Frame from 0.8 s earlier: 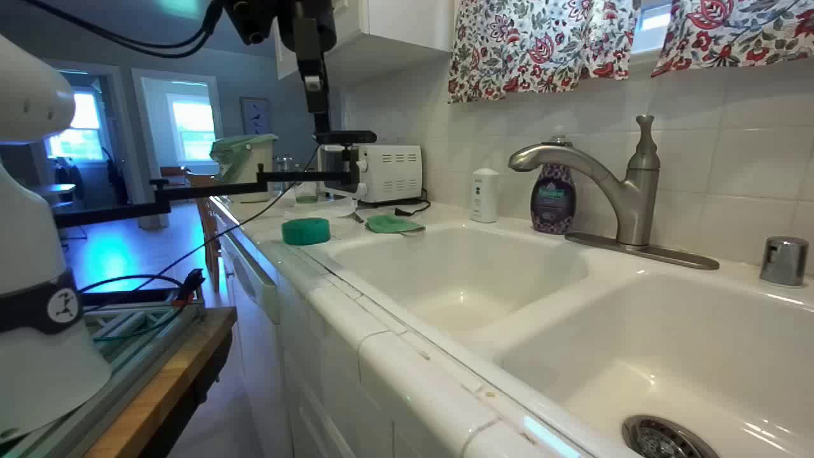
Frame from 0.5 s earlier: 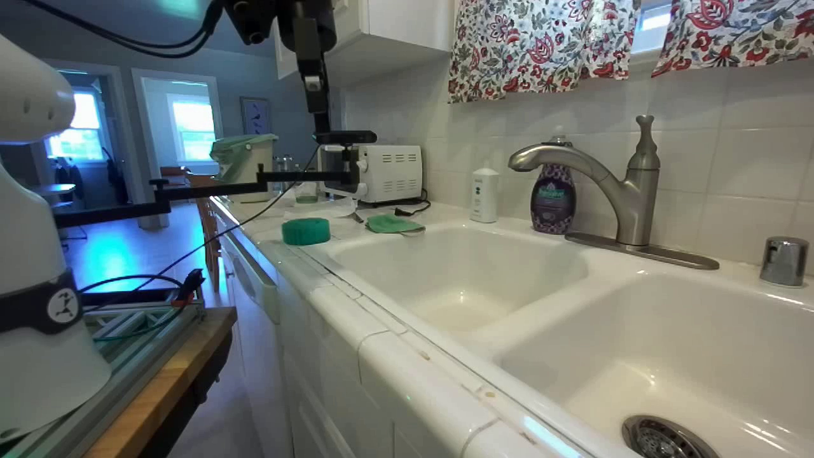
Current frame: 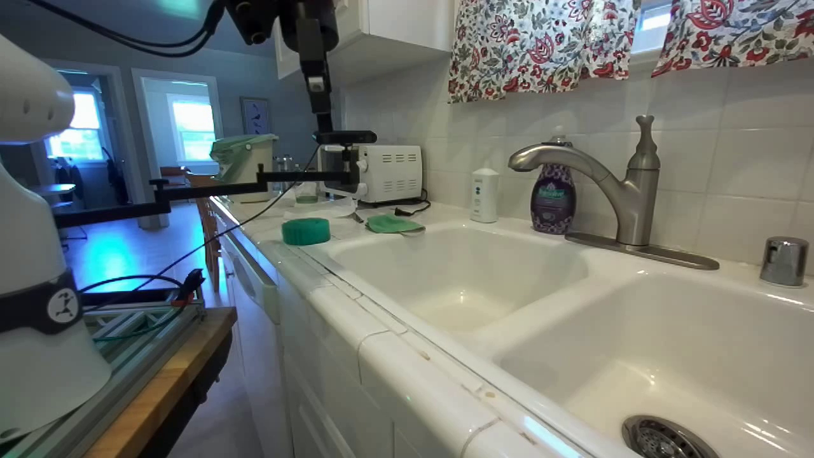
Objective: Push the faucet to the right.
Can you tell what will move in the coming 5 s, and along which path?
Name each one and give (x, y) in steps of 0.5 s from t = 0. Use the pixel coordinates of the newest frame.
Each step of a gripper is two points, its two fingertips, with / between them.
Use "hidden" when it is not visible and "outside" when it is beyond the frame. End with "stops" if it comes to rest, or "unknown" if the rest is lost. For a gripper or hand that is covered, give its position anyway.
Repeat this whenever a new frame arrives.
gripper: (322, 111)/(326, 132) (375, 112)/(369, 126) (436, 102)/(418, 114) (483, 98)/(458, 111) (510, 96)/(482, 109) (513, 100)/(485, 112) (523, 124)/(505, 130) (525, 140)/(525, 140) (530, 154)/(530, 154) (530, 160)/(530, 161) (542, 160)/(542, 160)

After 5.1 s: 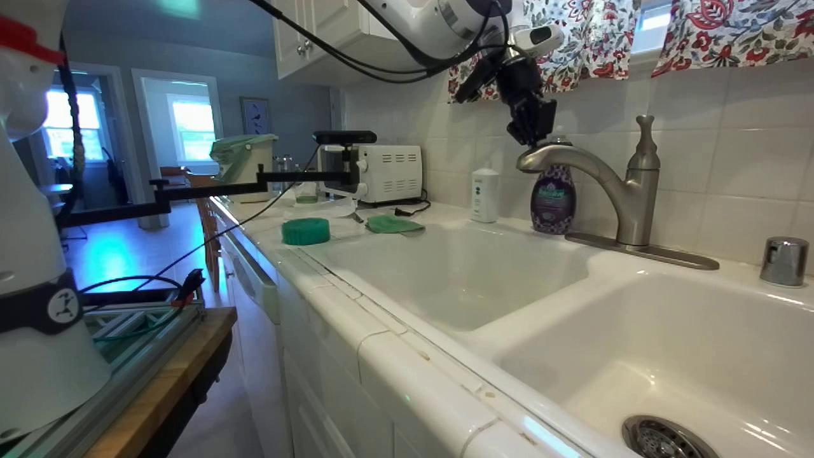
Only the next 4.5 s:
brushed metal faucet: (616, 188) (619, 188) (627, 189) (636, 191) (644, 193) (650, 193) stops
gripper: (545, 161)/(544, 161) (556, 160)/(555, 161) (579, 160)/(579, 160) (605, 158)/(604, 159) (637, 157)/(636, 157) (656, 161)/(655, 161) (656, 163)/(655, 164) (597, 109)/(590, 114) (550, 38)/(528, 61) (511, 8)/(488, 34)

